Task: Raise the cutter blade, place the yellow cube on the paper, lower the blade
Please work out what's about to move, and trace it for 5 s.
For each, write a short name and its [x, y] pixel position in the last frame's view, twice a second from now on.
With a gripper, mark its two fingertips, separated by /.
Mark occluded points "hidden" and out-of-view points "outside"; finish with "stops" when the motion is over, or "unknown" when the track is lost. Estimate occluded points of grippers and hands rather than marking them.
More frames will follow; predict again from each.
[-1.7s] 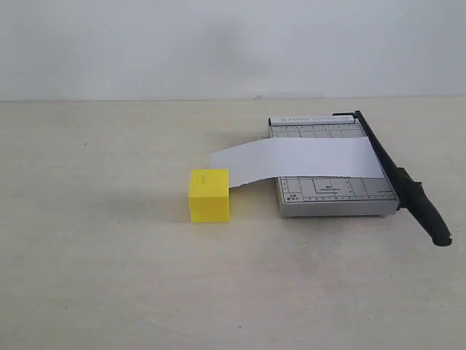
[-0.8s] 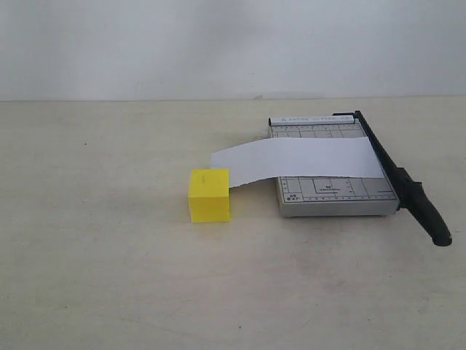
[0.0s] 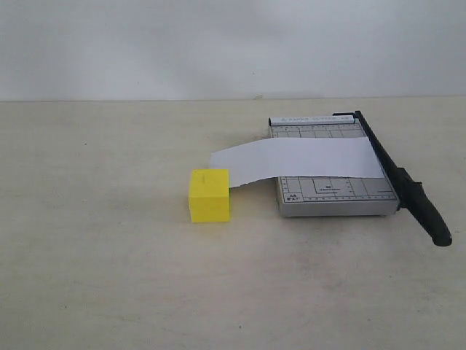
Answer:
black cutter blade with handle: [405, 184] [405, 184] [405, 184] [405, 184] [405, 184] [405, 184] [405, 184] [405, 184] [405, 184] [408, 172] [413, 157]
robot's right gripper: outside outside [428, 178]/outside [424, 203]/[464, 205] [433, 187]/outside [438, 188]/outside [461, 200]/outside [443, 202]/outside [454, 205]/outside outside outside

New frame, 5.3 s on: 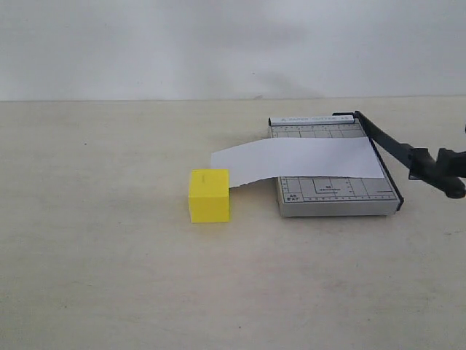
black cutter blade with handle: [413, 157] [413, 157] [413, 157] [413, 157] [414, 147] [415, 135] stops
robot's left gripper: outside outside outside outside outside outside outside outside outside [13, 90]/[15, 89] [267, 127]/[270, 128]
robot's right gripper: outside [454, 150]/outside [457, 163]/outside [456, 160]/outside [452, 153]/outside [455, 119]/outside [448, 103]/outside outside outside outside outside

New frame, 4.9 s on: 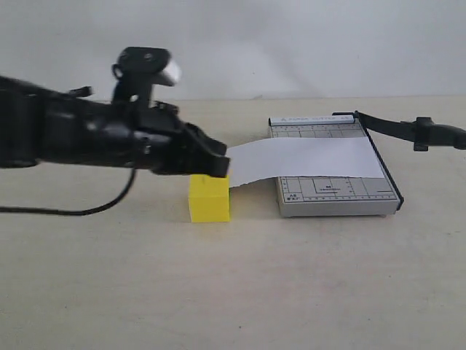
white paper strip: [296, 159] [296, 159] [315, 166] [322, 164] [323, 163] [323, 163] [323, 162] stops
robot's left gripper: [227, 147]/[229, 148] [286, 151]/[288, 152] [304, 165]/[306, 166] [312, 162]/[315, 163] [339, 146]/[341, 146] [382, 191]/[384, 193] [380, 184]/[382, 186] [395, 149]/[398, 150] [342, 148]/[345, 149] [346, 162]/[348, 163] [352, 148]/[354, 149]

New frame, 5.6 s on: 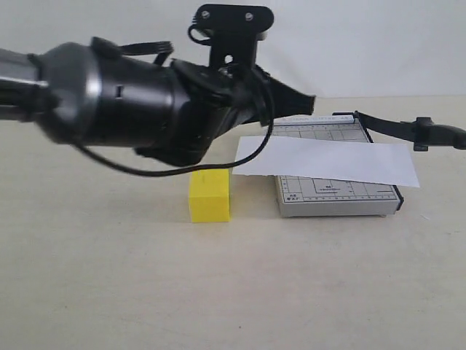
yellow cube: [209, 195] [209, 195] [209, 195] [209, 195] [209, 195] [211, 195] [228, 134] [309, 109] [336, 137] [334, 149] [333, 149]
robot's left gripper: [259, 90]/[262, 91] [198, 116]/[249, 122] [186, 160]/[254, 172] [186, 175]/[249, 183] [193, 184]/[250, 189] [201, 181]/[241, 184] [212, 124]/[256, 131] [302, 93]/[344, 104] [322, 125]/[358, 140] [323, 131]/[358, 148] [319, 116]/[367, 138]

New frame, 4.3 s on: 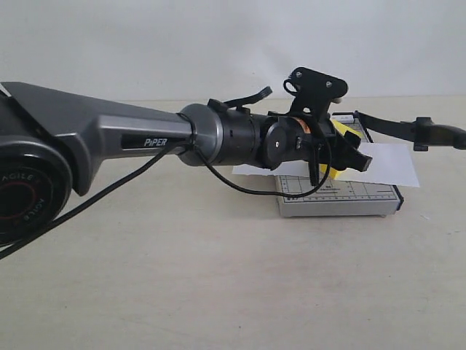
robot's left gripper: [322, 131]/[358, 148] [318, 127]/[364, 149] [351, 68]/[358, 72] [183, 11]/[186, 12] outside outside outside outside outside outside outside
robot's right gripper: outside outside outside outside outside outside outside outside [457, 96]/outside [454, 120]/outside [465, 124]/outside

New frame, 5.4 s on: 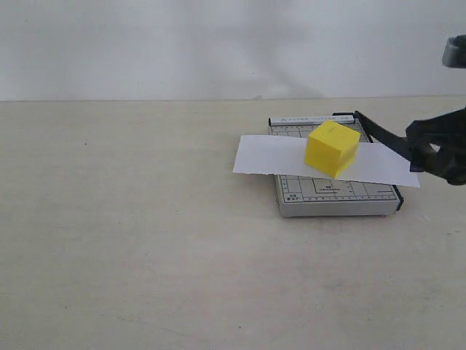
black cutter blade with handle: [414, 151] [409, 169] [407, 177] [404, 185] stops
robot's right gripper: [457, 160]/outside [446, 189]/[462, 191] [436, 213]/[452, 214] [434, 221]/[449, 222] [433, 221]/[448, 222] [429, 224]/[451, 226] [419, 233]/[454, 236] outside outside outside outside

